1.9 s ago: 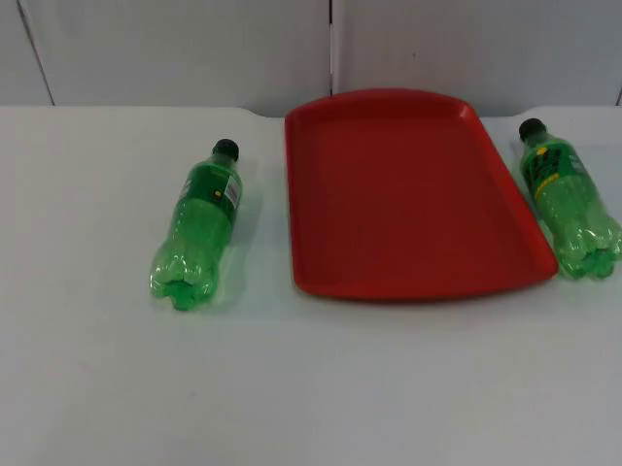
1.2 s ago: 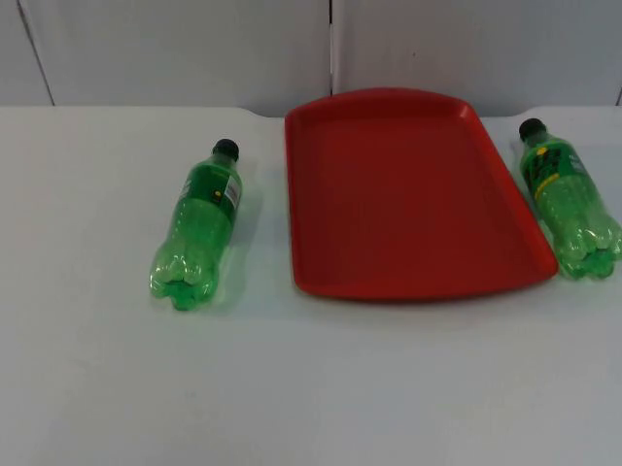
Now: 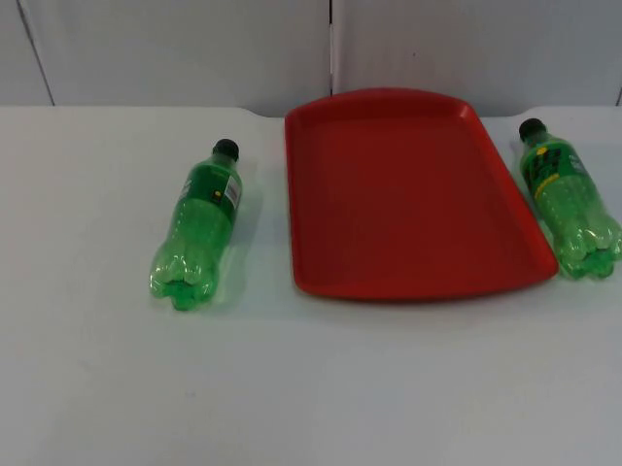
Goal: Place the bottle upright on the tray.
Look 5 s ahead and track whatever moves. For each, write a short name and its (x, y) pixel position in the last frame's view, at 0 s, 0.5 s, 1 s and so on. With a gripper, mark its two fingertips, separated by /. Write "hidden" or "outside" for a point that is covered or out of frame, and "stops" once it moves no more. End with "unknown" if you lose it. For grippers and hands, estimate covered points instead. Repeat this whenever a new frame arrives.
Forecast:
robot's left gripper: outside outside outside outside outside outside outside outside outside (103, 36)/(181, 28) (160, 116)/(233, 107)

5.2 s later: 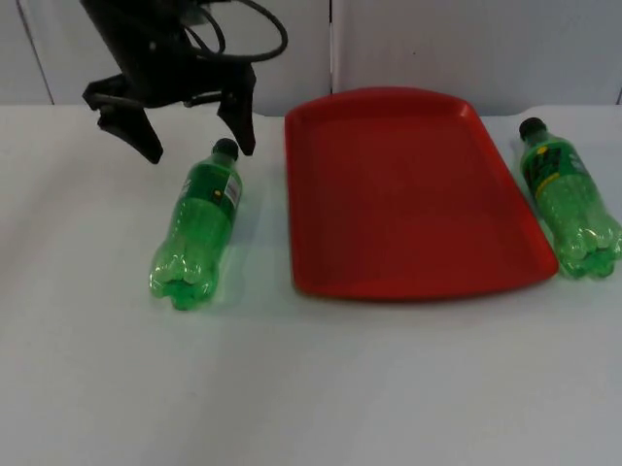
green plastic soda bottle: (199, 228) (199, 228) (199, 228) (199, 228) (199, 220) (199, 156) (198, 16) hidden hidden hidden hidden
robot's left gripper: (168, 152)/(241, 144) (179, 215)/(250, 208) (182, 223)/(252, 215) (187, 211)/(255, 204) (201, 215)/(238, 211) (203, 160)/(240, 154) outside outside outside outside outside

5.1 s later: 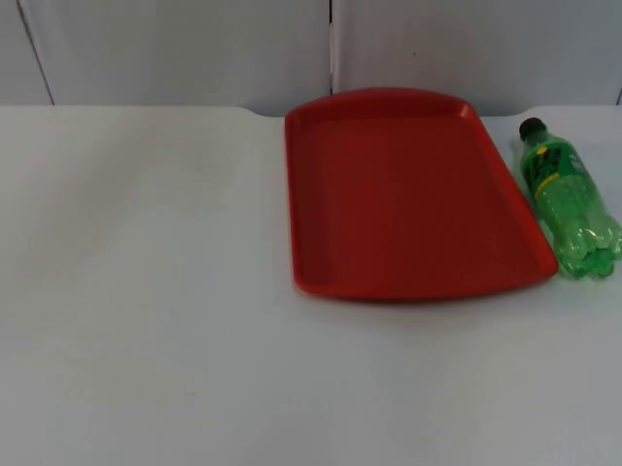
green plastic soda bottle: hidden (298, 0) (327, 22) (356, 45) (362, 73) (362, 85) stops
robot's left gripper: outside outside outside outside/(387, 8) (354, 29)/(388, 38) (354, 54)/(387, 63) (350, 57)/(392, 66) (341, 53)/(405, 68) (340, 49)/(405, 67) (309, 50)/(380, 68) outside/(343, 9)

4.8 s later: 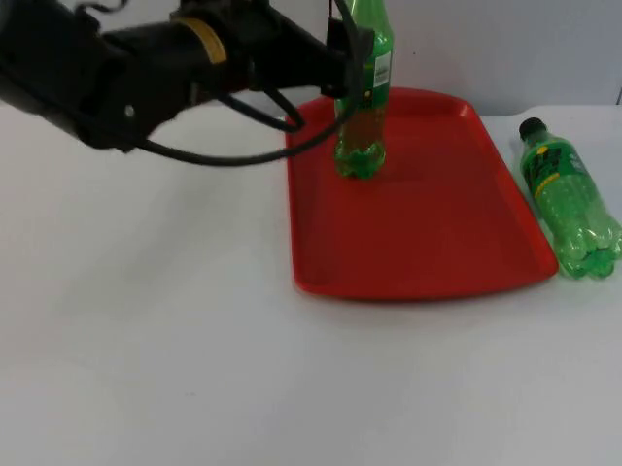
robot's left gripper: (279, 29)/(358, 47) outside outside outside outside outside outside outside outside outside outside

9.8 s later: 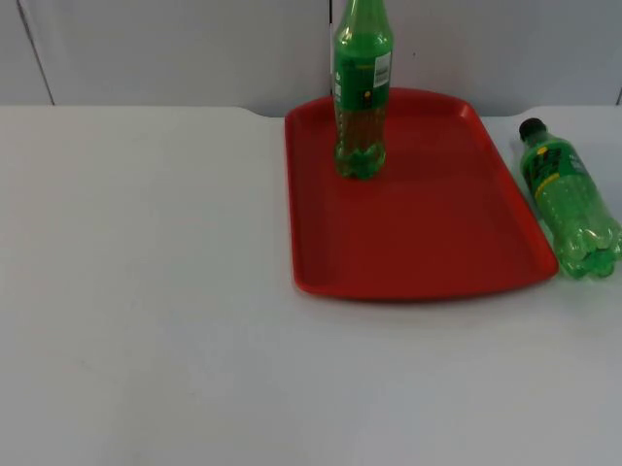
green plastic soda bottle: (569, 201) (569, 201) (569, 201) (569, 201) (569, 201) (569, 201) (578, 171) (603, 84) (620, 19) hidden hidden
robot's right gripper: outside outside (570, 105)/outside (538, 172)/(605, 180) (517, 171)/(580, 182) (523, 174)/(572, 182) (531, 177)/(568, 183) (563, 45)/(603, 52) outside outside outside

